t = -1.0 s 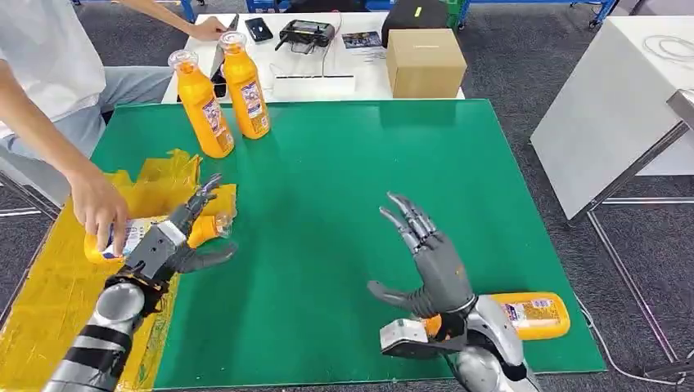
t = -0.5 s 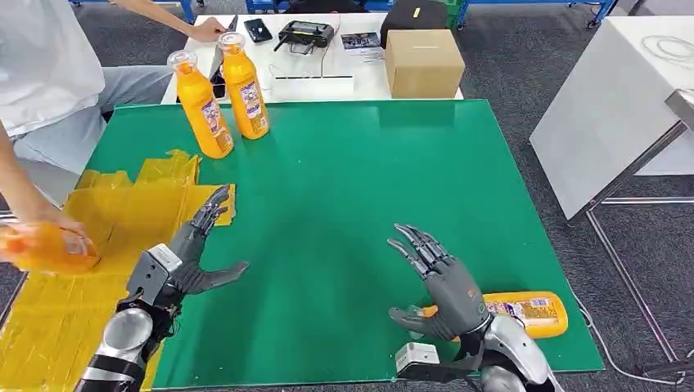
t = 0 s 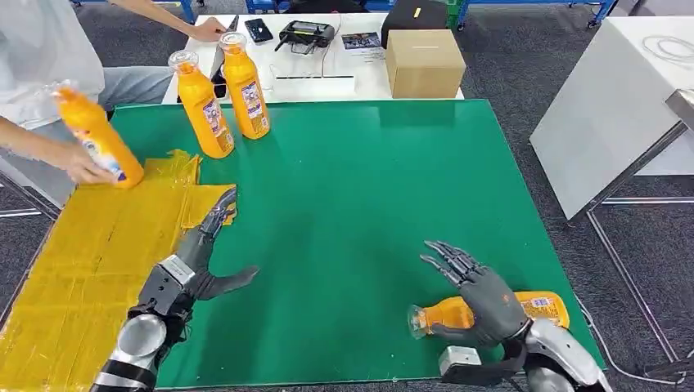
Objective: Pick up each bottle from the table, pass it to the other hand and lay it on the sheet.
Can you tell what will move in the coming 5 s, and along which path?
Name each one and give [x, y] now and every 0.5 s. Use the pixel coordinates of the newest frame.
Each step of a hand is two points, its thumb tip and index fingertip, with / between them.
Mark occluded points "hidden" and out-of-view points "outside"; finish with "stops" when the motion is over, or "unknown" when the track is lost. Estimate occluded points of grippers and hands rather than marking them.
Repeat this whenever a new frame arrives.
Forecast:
orange detergent bottle: [99, 139] [168, 84] [210, 71] [219, 71] stops
orange detergent bottle: [491, 317] [491, 317] [491, 317] [491, 317] [489, 315] [482, 311] [476, 306] [433, 256] [405, 224] [401, 217] [383, 216]
left robot hand: [259, 269]/[235, 188] [270, 278]/[249, 196] [275, 283]/[254, 199] [277, 284]/[256, 199] [279, 284]/[259, 198] [281, 283]/[260, 199] [282, 283]/[261, 199] [272, 302]/[251, 217] [274, 310]/[252, 223] [292, 300]/[274, 213] [308, 291]/[292, 203]
right robot hand: [430, 328]/[421, 257] [489, 330]/[479, 257] [510, 334]/[503, 264] [519, 339]/[511, 276] [518, 338]/[513, 284] [511, 334]/[509, 283] [504, 330]/[505, 282] [458, 290]/[467, 240] [423, 265]/[441, 216] [404, 262]/[431, 218] [377, 264]/[409, 222]
human hand on the left: [102, 166]/[115, 179] [165, 116]/[177, 126] [194, 101]/[207, 111] [160, 107]/[166, 119] [101, 130]/[99, 142] [105, 141]/[103, 152] [108, 152]/[108, 162] outside outside outside outside
human hand on the right: [217, 38]/[229, 31] [216, 38]/[229, 31] [215, 39]/[228, 32] [211, 40]/[224, 35] [208, 43]/[221, 40] stops

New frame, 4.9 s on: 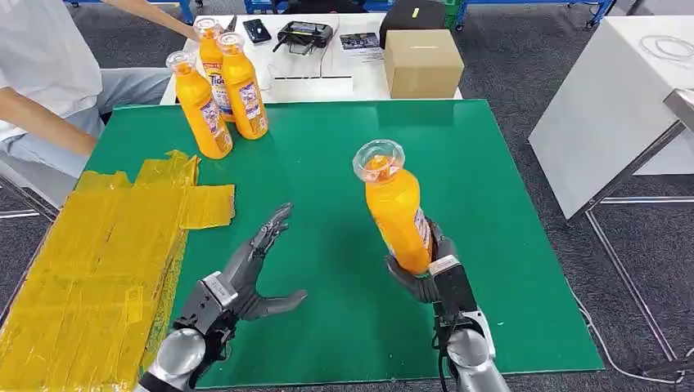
orange detergent bottle: [398, 212] [323, 231] [286, 237] [272, 230] [258, 219] [238, 204] [194, 186] [158, 209] [160, 222] stops
left robot hand: [307, 292]/[291, 205] [312, 285]/[296, 195] [314, 279]/[299, 188] [306, 268]/[285, 188] [293, 252]/[262, 193] [269, 233]/[238, 188] [206, 209]/[203, 158] [173, 224]/[171, 185] [171, 238]/[170, 201] [182, 236]/[176, 191] [189, 235]/[179, 184]
right robot hand: [388, 260]/[423, 220] [332, 282]/[351, 229] [303, 293]/[314, 231] [301, 291]/[317, 224] [307, 286]/[331, 215] [324, 277]/[359, 202] [377, 254]/[436, 173] [390, 240]/[463, 158] [388, 235]/[462, 152] [380, 236]/[450, 151] [375, 236]/[444, 149]
human hand on the right: [207, 43]/[220, 41] [207, 43]/[220, 41] [207, 43]/[220, 41] [197, 55]/[211, 51] [180, 74]/[195, 69] [168, 91]/[183, 83] [174, 94]/[185, 88] [175, 97]/[185, 90] [175, 96]/[186, 89] [178, 92]/[190, 86] [180, 89]/[193, 84]

